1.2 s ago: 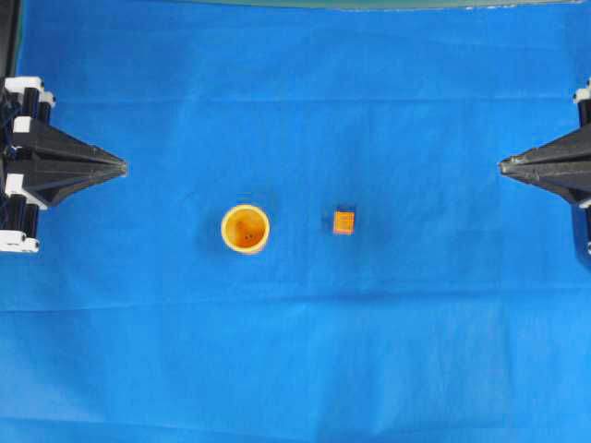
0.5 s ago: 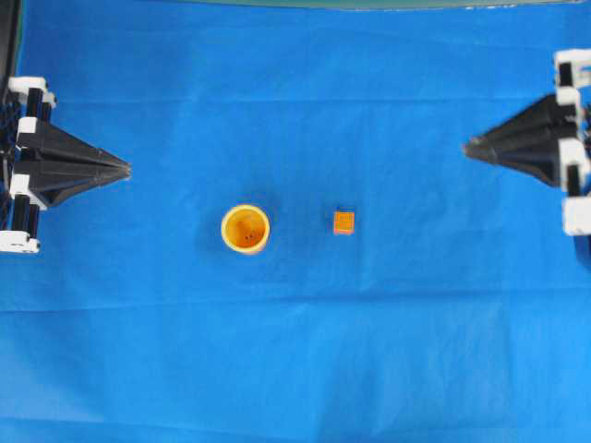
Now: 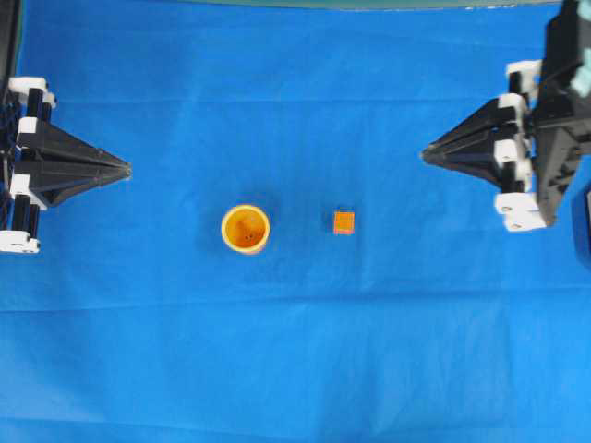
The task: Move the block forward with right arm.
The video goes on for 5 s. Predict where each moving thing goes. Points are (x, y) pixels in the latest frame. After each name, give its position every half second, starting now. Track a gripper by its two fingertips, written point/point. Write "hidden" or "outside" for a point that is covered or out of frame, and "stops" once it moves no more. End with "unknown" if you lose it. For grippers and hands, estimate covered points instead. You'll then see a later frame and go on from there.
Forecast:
small orange block: (344, 222) (344, 222) (344, 222) (344, 222) (344, 222) (344, 222) (346, 222) (366, 215) (384, 218) (401, 229) (410, 268)
robot's right gripper: (402, 181)/(406, 148) (363, 214)/(376, 156) (339, 239)/(346, 183) (330, 251)/(335, 198) (317, 254)/(319, 202) (318, 263)/(319, 212) (323, 257)/(323, 219) (341, 244)/(342, 201) (361, 236)/(363, 189) (367, 267)/(365, 217) (371, 321)/(367, 268)

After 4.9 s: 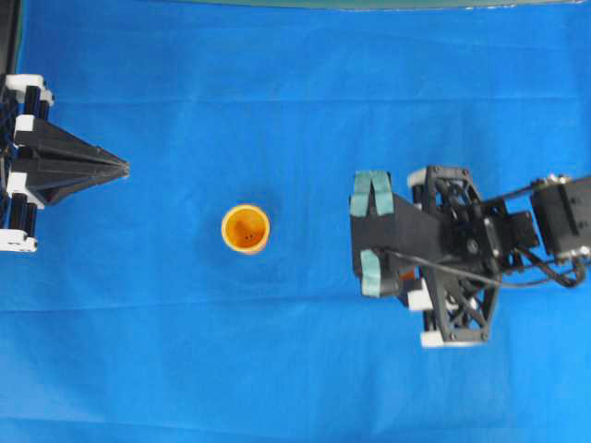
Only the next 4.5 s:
robot's right gripper: (370, 310)/(365, 258) (376, 382)/(369, 324) outside/(362, 385) outside/(372, 434) outside stops

